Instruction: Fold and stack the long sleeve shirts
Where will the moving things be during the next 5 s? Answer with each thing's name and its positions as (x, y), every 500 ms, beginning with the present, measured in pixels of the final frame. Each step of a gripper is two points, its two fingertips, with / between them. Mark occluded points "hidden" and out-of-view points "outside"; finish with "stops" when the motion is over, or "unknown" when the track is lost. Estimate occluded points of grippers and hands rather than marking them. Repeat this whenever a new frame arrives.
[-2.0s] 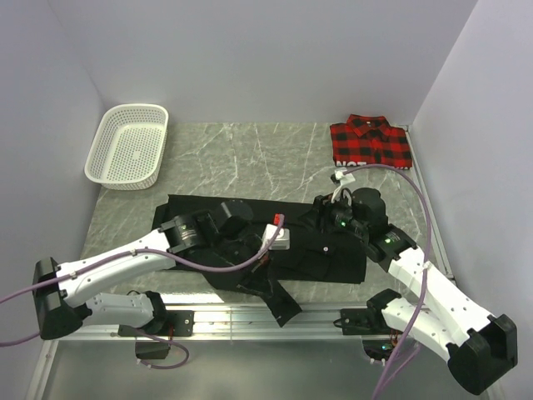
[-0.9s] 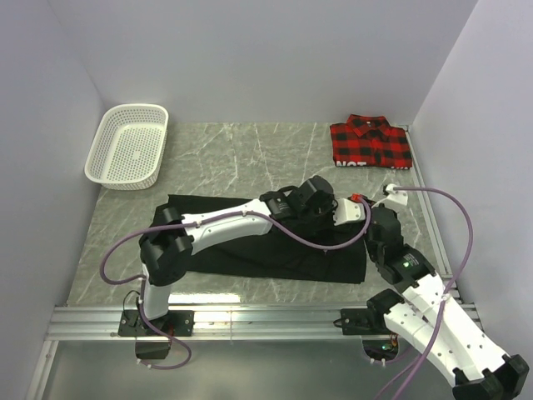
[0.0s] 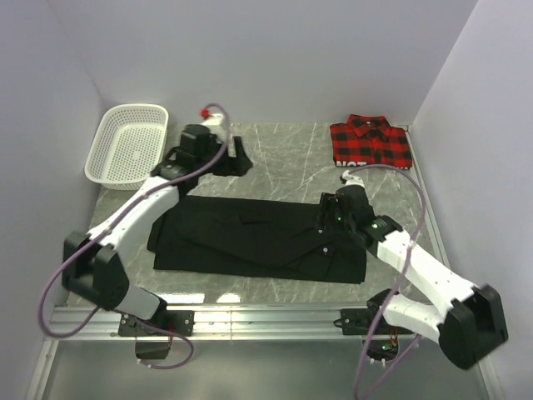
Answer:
robot's left gripper: (230, 163)/(252, 165) (184, 200)/(205, 194) (178, 207)/(199, 199) (177, 213)/(198, 206) (176, 217)/(197, 210) (176, 213)/(197, 205) (200, 206)/(216, 197) (207, 221)/(215, 215) (199, 223)/(205, 215) (192, 220)/(201, 207) (176, 217)/(187, 202)
robot's right gripper: (315, 219)/(334, 222) (314, 217)/(327, 223) (314, 216)/(326, 224) (322, 219)/(322, 220) (335, 215)/(335, 215) (331, 209)/(344, 217) (271, 205)/(282, 204) (220, 242)/(226, 239) (240, 254)/(246, 254) (269, 267)/(278, 266) (293, 230)/(308, 225)

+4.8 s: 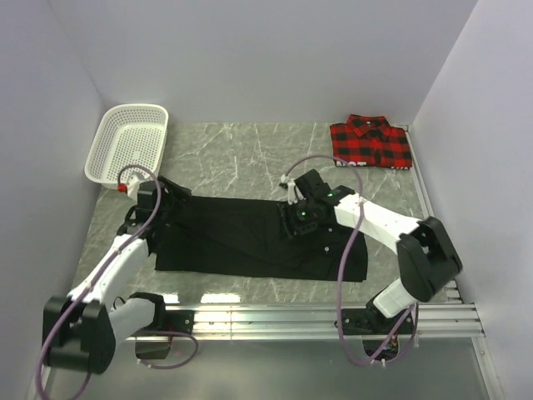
black long sleeve shirt: (261, 238) (261, 236) (265, 231) (255, 224) (249, 218) (248, 217) (248, 217) (248, 217) (249, 210) (249, 205) (249, 205)
robot's left gripper: (177, 208)/(189, 191) (184, 236)/(196, 222) (198, 201)/(212, 189) (223, 162)/(239, 154) (235, 148)/(251, 141) (224, 121)/(244, 112) (198, 188)/(218, 176) (207, 221)/(226, 210) (215, 211)/(233, 200) (222, 194)/(241, 183) (196, 226)/(218, 214)
robot's right gripper: (280, 239)/(293, 235) (300, 237)/(314, 232) (295, 244)/(309, 238) (267, 259)/(278, 252) (249, 262)/(260, 256) (260, 222)/(273, 217) (266, 247)/(271, 246) (262, 257)/(269, 255) (271, 231)/(283, 230) (283, 222)/(301, 223) (289, 241)/(308, 244)

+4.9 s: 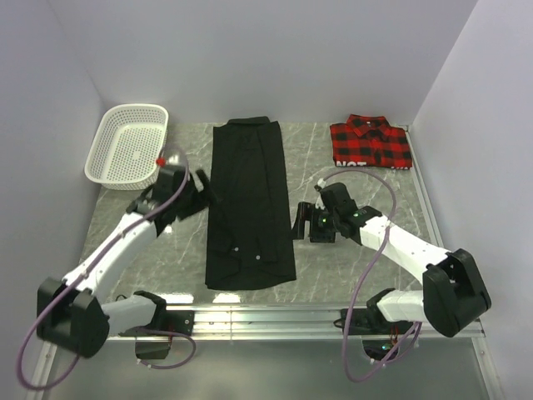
black long sleeve shirt: (249, 205) (249, 205) (249, 205) (249, 205) (249, 208) (250, 214) (251, 203) (250, 183) (250, 175) (249, 171) (249, 168)
robot's left gripper: (198, 209)/(221, 197) (195, 269)/(215, 258) (200, 277)/(218, 268) (204, 280)/(213, 275) (209, 279)/(209, 279) (215, 281)/(215, 281) (219, 250)/(219, 250) (211, 194)/(211, 194) (217, 181)/(217, 181) (216, 175)/(216, 175) (216, 167)/(216, 167)
robot's right gripper: (289, 237)/(309, 240) (284, 269)/(301, 270) (284, 272)/(291, 272) (288, 273)/(288, 273) (288, 272)/(288, 272) (287, 278)/(287, 278) (287, 254)/(287, 254) (285, 203)/(285, 203) (283, 186)/(283, 186) (280, 179)/(280, 179) (279, 168)/(281, 169)

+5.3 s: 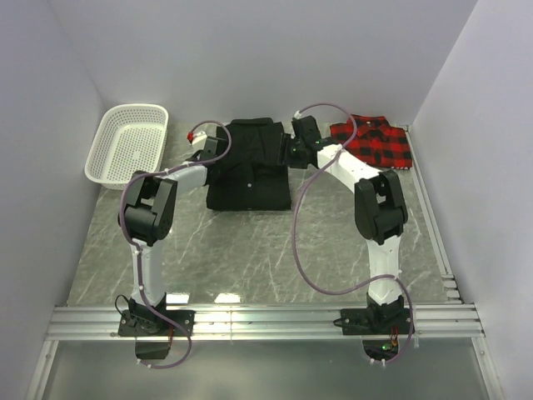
robot's left gripper: (217, 172)/(217, 172) (218, 171)/(218, 171) (218, 172)/(218, 172) (216, 170)/(219, 168) (205, 156)/(220, 147) (211, 184)/(218, 178) (215, 210)/(218, 207) (207, 200)/(218, 189) (208, 179)/(218, 172) (211, 172)/(218, 168) (214, 169)/(214, 169)
robot's right gripper: (276, 164)/(290, 166) (265, 158)/(274, 159) (251, 165)/(258, 167) (252, 155)/(259, 157) (259, 141)/(266, 144) (233, 192)/(239, 194) (237, 202)/(243, 205) (239, 199)/(244, 201) (240, 197)/(246, 199) (241, 202)/(247, 204) (242, 203)/(248, 205)

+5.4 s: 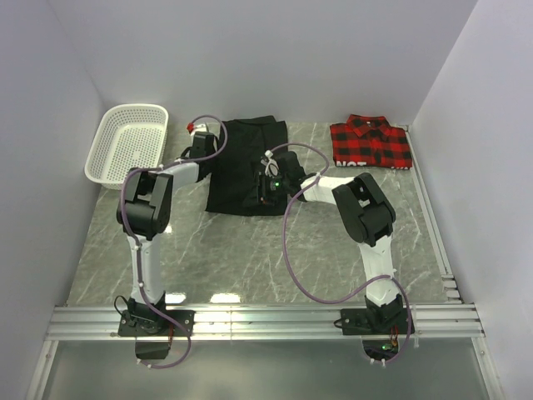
black long sleeve shirt: (250, 168) (250, 168) (250, 168) (252, 167) (253, 171) (255, 178) (256, 185) stops
robot's left gripper: (214, 164)/(215, 164) (203, 149)/(218, 141) (224, 191)/(230, 187) (220, 199)/(224, 196) (238, 215)/(244, 211) (242, 210)/(259, 203) (214, 207)/(226, 199) (218, 207)/(225, 203) (221, 201)/(225, 199) (222, 199)/(222, 199) (221, 194)/(221, 194)
robot's right gripper: (243, 205)/(249, 207) (243, 197)/(250, 199) (252, 196)/(258, 199) (269, 201)/(275, 205) (279, 200)/(285, 204) (290, 189)/(298, 191) (266, 205)/(271, 208) (263, 211)/(269, 214) (263, 213)/(269, 215) (257, 214)/(263, 216) (229, 226)/(235, 227)

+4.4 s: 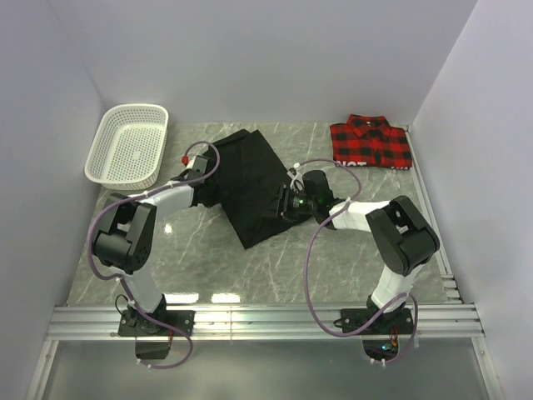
black long sleeve shirt: (257, 187) (256, 187) (256, 186) (257, 184) (257, 184) (256, 184) (255, 185) (254, 190) (249, 210) (242, 216) (242, 216)
robot's left gripper: (223, 199)/(223, 199) (221, 195)/(221, 195) (221, 193)/(221, 193) (219, 190)/(220, 189) (213, 184)/(218, 181) (209, 173)/(221, 168) (214, 165)/(227, 162) (213, 182)/(219, 179) (204, 234)/(214, 220) (225, 196)/(237, 187) (253, 211)/(261, 207)
robot's right gripper: (259, 214)/(265, 217) (229, 222)/(235, 223) (231, 237)/(236, 239) (238, 226)/(243, 227) (289, 208)/(294, 213) (294, 202)/(299, 207) (289, 206)/(298, 210) (297, 212)/(308, 216) (298, 209)/(307, 214) (266, 197)/(273, 200) (264, 209)/(271, 214)

